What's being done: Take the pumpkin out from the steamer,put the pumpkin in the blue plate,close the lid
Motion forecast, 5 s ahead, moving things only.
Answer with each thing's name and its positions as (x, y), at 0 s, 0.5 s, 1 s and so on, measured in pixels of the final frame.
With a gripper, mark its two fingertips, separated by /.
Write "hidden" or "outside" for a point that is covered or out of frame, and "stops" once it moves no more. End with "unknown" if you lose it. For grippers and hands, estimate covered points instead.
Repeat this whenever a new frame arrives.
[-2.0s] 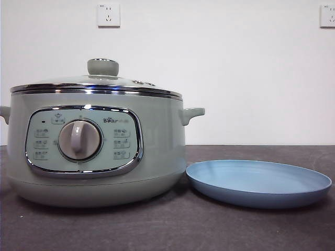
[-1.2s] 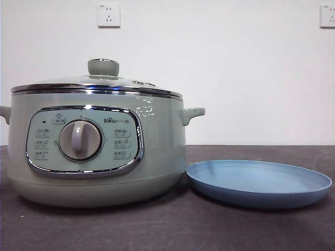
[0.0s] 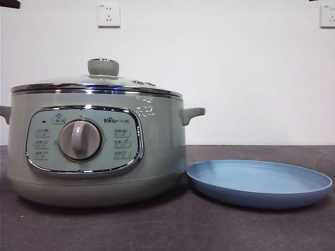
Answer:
glass steamer lid: (97, 84) (97, 84) (97, 84) (97, 84) (94, 76) (79, 35) hidden hidden hidden hidden hidden
orange pumpkin: hidden hidden hidden hidden hidden hidden hidden hidden hidden (235, 35) (265, 67)
left gripper: (20, 6)/(44, 0) (59, 24)/(89, 5) (90, 60)/(122, 51) (90, 75)/(126, 72) (90, 66)/(118, 64) (71, 20)/(99, 16) outside outside outside outside outside
right gripper: (309, 0)/(309, 1) (312, 8)/(313, 12) (314, 12)/(315, 15) (314, 12)/(315, 15) (310, 10)/(312, 15) (272, 0)/(281, 15) (169, 0)/(200, 35) (83, 79)/(130, 89) (76, 139)/(119, 144) (185, 61)/(232, 53) (236, 77)/(289, 64)

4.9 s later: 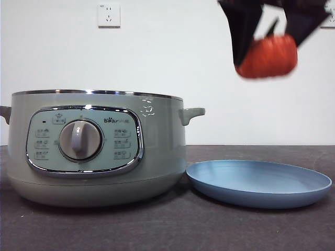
glass steamer lid: hidden hidden hidden hidden (91, 69) (98, 82) stops
orange pumpkin: (266, 55) (256, 149) (267, 169) stops
left gripper: outside outside outside outside (88, 58)/(117, 56) (95, 72)/(123, 71) (95, 73)/(124, 72) (94, 73)/(122, 72) (94, 73)/(122, 72) (89, 75)/(123, 72) (79, 55)/(116, 47)
right gripper: (237, 66)/(291, 52) (227, 154)/(279, 147) (236, 171)/(290, 164) (254, 68)/(306, 77) (279, 4)/(323, 18) (298, 0)/(332, 8) stops

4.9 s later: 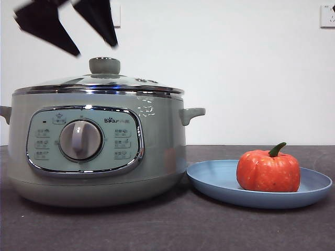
left gripper: (79, 55)/(116, 47) outside (0, 13)/(6, 5) (0, 23)/(7, 15) outside outside outside outside outside outside outside

